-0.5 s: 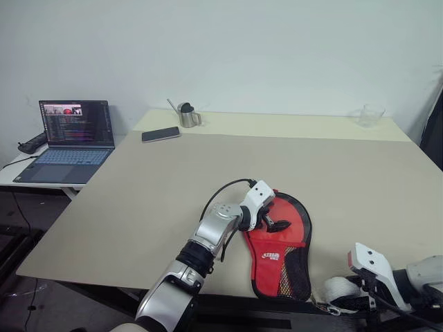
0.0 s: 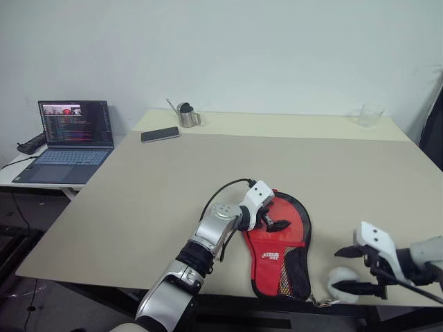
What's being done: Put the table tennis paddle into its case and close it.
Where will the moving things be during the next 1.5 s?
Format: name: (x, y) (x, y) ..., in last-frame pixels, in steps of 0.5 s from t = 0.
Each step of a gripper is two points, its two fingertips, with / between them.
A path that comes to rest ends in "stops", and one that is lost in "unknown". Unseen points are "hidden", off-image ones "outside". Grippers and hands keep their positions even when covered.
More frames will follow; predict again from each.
left gripper: (289, 221)/(291, 224) (235, 176)/(243, 199) (141, 168)/(152, 195) (116, 163)/(129, 191)
right gripper: (334, 255)/(332, 285) (335, 191)/(331, 216) (337, 174)/(336, 196) (347, 172)/(346, 194)

